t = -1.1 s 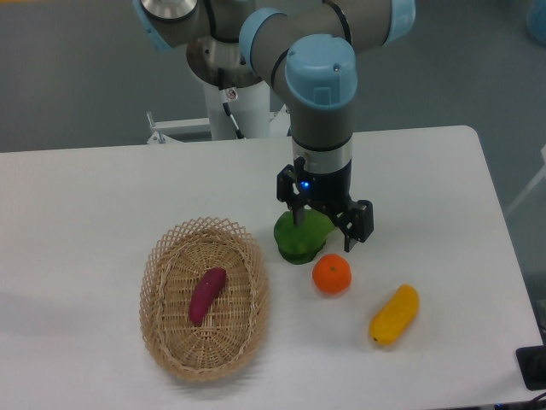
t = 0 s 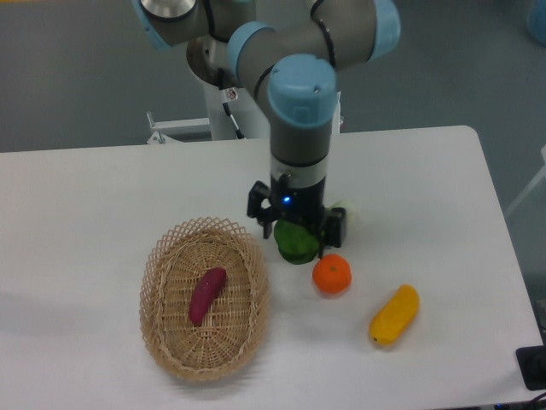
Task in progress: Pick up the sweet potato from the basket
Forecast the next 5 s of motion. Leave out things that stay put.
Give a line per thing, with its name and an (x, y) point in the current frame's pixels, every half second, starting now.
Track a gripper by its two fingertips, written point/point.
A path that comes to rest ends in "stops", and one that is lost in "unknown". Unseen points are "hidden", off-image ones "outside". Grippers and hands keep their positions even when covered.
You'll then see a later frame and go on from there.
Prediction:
purple sweet potato: (206, 296) (206, 296) (206, 296) (206, 296) (206, 296) (206, 296) (209, 296) (215, 292) (260, 279) (317, 261) (348, 247)
gripper: (325, 252)/(275, 234) (260, 271)/(215, 255) (232, 279)/(192, 260) (229, 283)/(191, 263) (232, 288)/(194, 268) (229, 289)/(204, 275) (224, 287)/(209, 278) (230, 284)/(217, 276) (256, 283)/(242, 275) (350, 245)/(334, 237) (416, 218)/(400, 209)

